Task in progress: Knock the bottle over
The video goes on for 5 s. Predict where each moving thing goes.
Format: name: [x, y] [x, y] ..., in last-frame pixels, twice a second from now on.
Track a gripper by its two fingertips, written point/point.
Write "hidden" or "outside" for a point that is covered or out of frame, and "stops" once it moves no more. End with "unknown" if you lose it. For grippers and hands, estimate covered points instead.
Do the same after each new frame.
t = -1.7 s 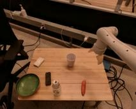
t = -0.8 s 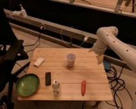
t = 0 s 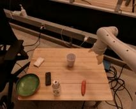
robot's right gripper: [99, 65]/[90, 54] [97, 64]/[92, 57] [96, 66]/[91, 59] [96, 65]/[91, 58] [96, 67]/[90, 61] [95, 68]/[89, 62] [97, 71]/[91, 64] [94, 69]/[88, 62] [96, 70]/[91, 65] [85, 70]/[85, 69] [75, 77]/[74, 76]

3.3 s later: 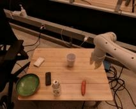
robot's right gripper: [96, 70]/[90, 63] [96, 71]/[90, 64] [90, 69]/[89, 68] [79, 74]/[78, 73] [74, 81]/[68, 75] [75, 83]/[68, 77] [71, 84]/[64, 78] [70, 85]/[63, 80] [70, 86]/[63, 81] [63, 86]/[57, 81] [64, 87]/[57, 82]

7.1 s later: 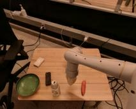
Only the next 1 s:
white bottle: [56, 89] [54, 88] [51, 87]
robot's right gripper: [72, 87]/[69, 84] [69, 93]/[65, 91] [62, 96]/[56, 94]

